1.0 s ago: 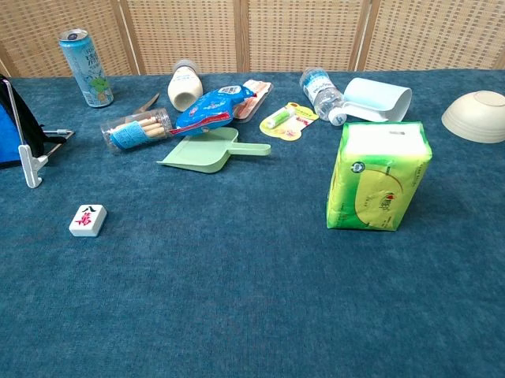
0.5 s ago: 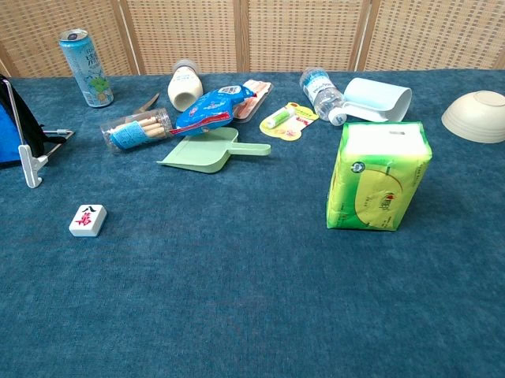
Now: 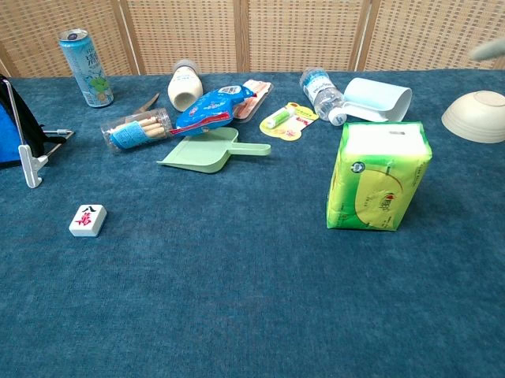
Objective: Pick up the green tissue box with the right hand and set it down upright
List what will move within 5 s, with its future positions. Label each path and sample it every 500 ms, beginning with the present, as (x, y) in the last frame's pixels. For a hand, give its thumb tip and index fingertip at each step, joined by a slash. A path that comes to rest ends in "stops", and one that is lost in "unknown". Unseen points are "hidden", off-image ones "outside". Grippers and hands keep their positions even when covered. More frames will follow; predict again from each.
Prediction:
green tissue pack: (377, 176) (377, 176) (372, 173) (359, 165) (339, 152) (347, 158) (376, 182) (383, 187) (383, 187) (390, 195) (380, 194)
right robot hand: (503, 154)/(469, 55) (428, 182)/(370, 87) (372, 183)/(321, 111) (348, 161)/(324, 128) (342, 143)/(329, 113) (374, 161)/(348, 100) (400, 176)/(361, 95) (367, 187)/(319, 106) (344, 194)/(299, 118) (344, 189)/(321, 155) (337, 178)/(324, 158)

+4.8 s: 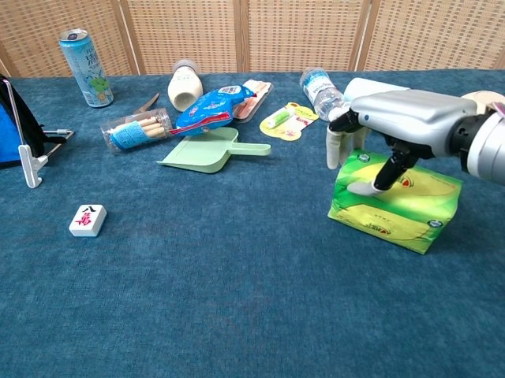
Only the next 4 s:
green tissue pack: (395, 201) (357, 183) (335, 164) (326, 160) (338, 172) (356, 172) (381, 176) (393, 186) (394, 188)
right robot hand: (347, 187)/(332, 168) (322, 163)/(311, 144) (315, 137)/(310, 116) (319, 131)/(318, 108) (340, 148)/(338, 124) (371, 149)/(354, 112) (410, 154)/(380, 69) (430, 172)/(407, 41) outside

